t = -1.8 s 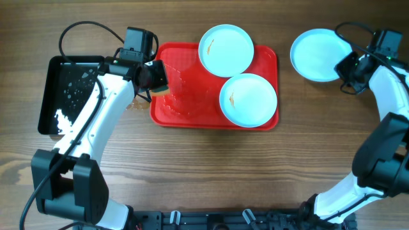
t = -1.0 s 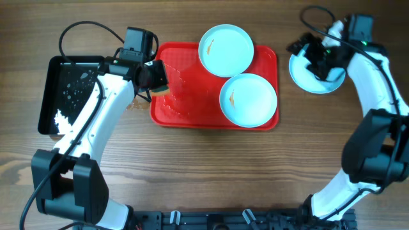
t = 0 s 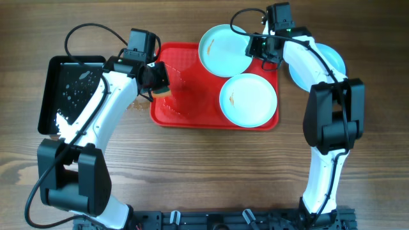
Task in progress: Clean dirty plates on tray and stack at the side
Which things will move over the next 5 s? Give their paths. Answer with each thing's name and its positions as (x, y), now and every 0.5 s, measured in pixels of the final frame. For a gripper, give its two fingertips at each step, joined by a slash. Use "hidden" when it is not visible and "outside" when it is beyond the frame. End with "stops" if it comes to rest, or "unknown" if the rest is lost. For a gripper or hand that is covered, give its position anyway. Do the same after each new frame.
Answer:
pale mint plate: (226, 50) (226, 50) (199, 59) (185, 77) (182, 88) (182, 89) (182, 89) (179, 90) stops
green and orange sponge: (160, 84) (160, 84) (160, 83) (160, 82) (165, 86) (174, 90) (174, 91) (164, 89) (160, 75) (180, 91) (170, 88)
robot's left gripper: (159, 80)/(159, 80) (159, 80)/(159, 80) (159, 80)/(159, 80) (159, 78)/(159, 78) (161, 83)/(162, 83) (174, 89)/(174, 89) (174, 90)/(174, 90) (154, 87)/(154, 87) (158, 72)/(158, 72) (182, 90)/(182, 90) (163, 90)/(163, 90)
robot's right gripper: (247, 50)/(259, 54) (249, 58)/(250, 58) (227, 62)/(227, 62) (210, 80)/(210, 80) (207, 90)/(207, 90) (207, 90)/(207, 90) (207, 90)/(208, 90) (205, 92)/(205, 92) stops

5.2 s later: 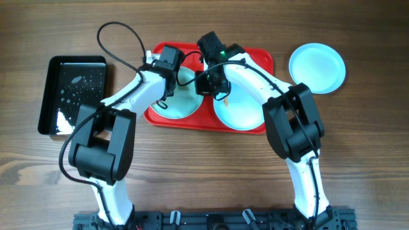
pale mint plate: (177, 92) (180, 88) (209, 34) (230, 11) (242, 14) (274, 29) (323, 48) (316, 68) stops
green and orange sponge: (166, 86) (163, 76) (172, 88) (173, 88) (173, 87) (174, 90) stops
robot's left gripper: (149, 88)/(149, 88) (156, 72)/(156, 72) (171, 85)/(171, 85) (172, 84)/(172, 84) (172, 83)/(172, 83) (173, 86)/(174, 86) stops
robot's right gripper: (203, 93)/(203, 93) (206, 86)/(206, 86) (240, 29)/(240, 29) (247, 8)/(247, 8) (262, 3)/(263, 3) (302, 37)/(302, 37) (348, 64)/(348, 64) (332, 69)/(350, 89) (271, 71)/(292, 84) (268, 86)/(278, 87) (261, 94)/(268, 93)

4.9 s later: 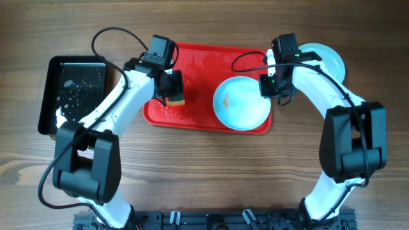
light blue plate: (242, 103) (242, 103) (240, 103) (226, 101) (212, 101) (212, 100) (215, 101) (219, 102) (219, 102) (219, 102) (211, 96)
robot's right gripper: (264, 93)/(270, 92) (264, 92)/(270, 91) (262, 97)/(266, 96) (245, 96)/(250, 96) (228, 102)/(238, 103) (233, 102)/(236, 103) (236, 107)/(243, 108) (249, 94)/(257, 96) (245, 107)/(253, 109) (242, 111)/(247, 112) (237, 99)/(237, 99)

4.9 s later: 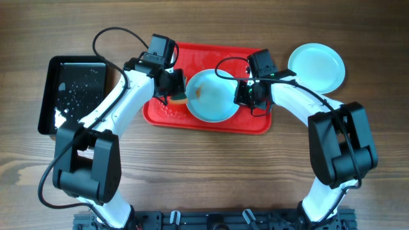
light blue plate: (213, 96) (203, 95) (201, 96) (199, 98) (199, 97) (199, 97) (199, 97) (198, 98) (201, 91) (220, 69) (246, 33)
green and orange sponge: (178, 90) (200, 88) (198, 92) (196, 96) (188, 86) (190, 86) (195, 95) (186, 93) (173, 84) (167, 83) (175, 86)
robot's left gripper: (178, 87)/(178, 87) (201, 85)/(201, 85) (204, 90)/(204, 90) (191, 96)/(191, 96) (173, 91)/(173, 91) (183, 80)/(183, 80) (199, 94)/(199, 94) (171, 95)/(171, 95) (155, 75)/(155, 75) (166, 82)/(166, 82) (175, 83)/(175, 83)
robot's right gripper: (238, 101)/(238, 101) (228, 99)/(228, 99) (226, 100)/(227, 100) (226, 100)/(226, 100) (225, 101)/(226, 101) (226, 101)/(226, 101) (227, 101)/(227, 101) (224, 102)/(225, 102) (230, 99)/(230, 99) (251, 57)/(251, 57) (267, 29)/(267, 29)

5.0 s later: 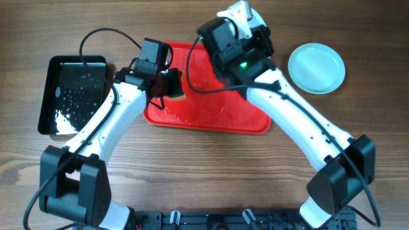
light blue plate: (246, 33) (253, 35) (274, 41) (307, 52) (318, 62) (316, 66) stops
green and orange sponge: (175, 86) (176, 90) (177, 91) (177, 91) (175, 88) (145, 84) (99, 92) (81, 106) (80, 105) (80, 105) hidden
robot's left gripper: (175, 83)/(175, 83) (176, 89)/(177, 89) (177, 89)/(177, 89) (177, 88)/(177, 88) (177, 88)/(177, 88) (143, 77)/(143, 77) (86, 92)/(86, 91) (63, 102)/(74, 90) (91, 91)/(97, 81) (111, 92)/(121, 76) (125, 86)/(152, 75)
robot's right gripper: (267, 29)/(267, 29) (268, 29)/(268, 29) (316, 49)/(316, 49) (346, 74)/(346, 74) (337, 69)/(345, 78) (268, 67)/(279, 74) (219, 81)/(237, 84) (211, 90)/(229, 93) (235, 99)/(264, 103) (276, 136)/(310, 141) (288, 133)/(318, 148)

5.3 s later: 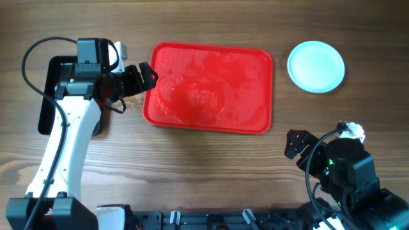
robot's left gripper: (129, 86)/(156, 76) (129, 86)/(156, 76) (128, 86)/(156, 76) (128, 86)/(156, 76) (128, 86)/(156, 76) (128, 86)/(156, 76) (128, 89)/(156, 79) (146, 110)/(174, 107) (137, 120)/(165, 123) (121, 118)/(151, 121) (115, 121)/(147, 123)
robot's right gripper: (289, 132)/(318, 149) (313, 133)/(337, 156) (319, 111)/(341, 122) (306, 112)/(330, 119) (300, 115)/(335, 117) stops

